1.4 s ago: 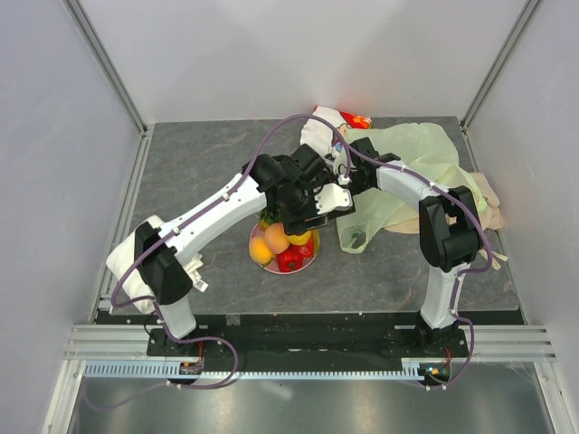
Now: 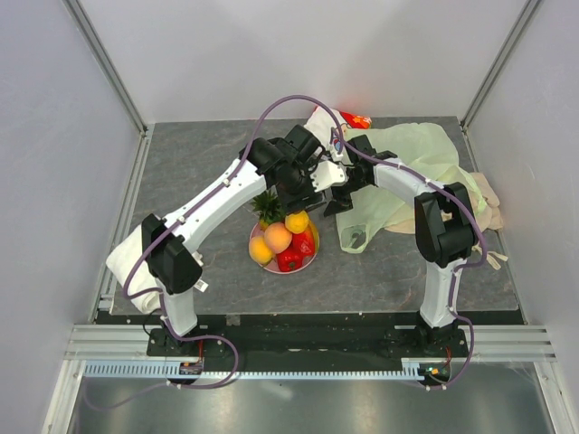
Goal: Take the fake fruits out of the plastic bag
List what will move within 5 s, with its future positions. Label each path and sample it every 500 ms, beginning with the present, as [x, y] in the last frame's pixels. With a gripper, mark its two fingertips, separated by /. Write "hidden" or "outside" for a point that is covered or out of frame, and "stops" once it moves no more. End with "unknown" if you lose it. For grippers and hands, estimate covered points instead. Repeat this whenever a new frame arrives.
robot's left gripper: [293, 192]/[298, 212] [292, 191]/[298, 212] [292, 191]/[298, 212] [289, 188]/[295, 209] [279, 173]/[289, 194] stops

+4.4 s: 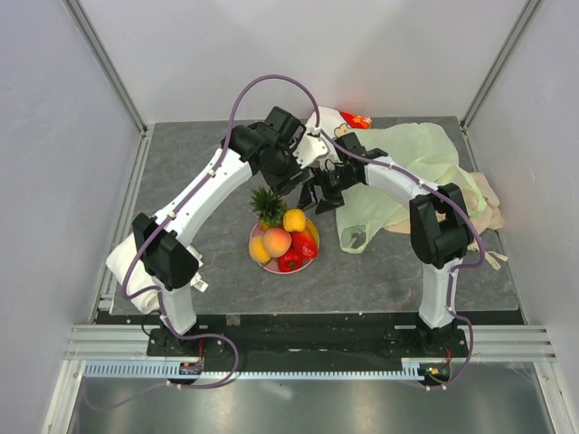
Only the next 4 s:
robot's left gripper: [277, 173]/[288, 193] [276, 173]/[287, 193] [274, 172]/[285, 192] [272, 171]/[283, 191] [271, 171]/[283, 191] [271, 170]/[282, 190] [270, 170]/[282, 190] [260, 158]/[277, 178] [188, 156]/[217, 159]
robot's right gripper: [297, 211]/[316, 212] [298, 210]/[316, 210] [298, 209]/[317, 208] [297, 209]/[316, 208] [295, 211]/[313, 210] [295, 209]/[314, 207] [296, 210]/[315, 205] [311, 189]/[332, 184] [369, 148]/[400, 144]

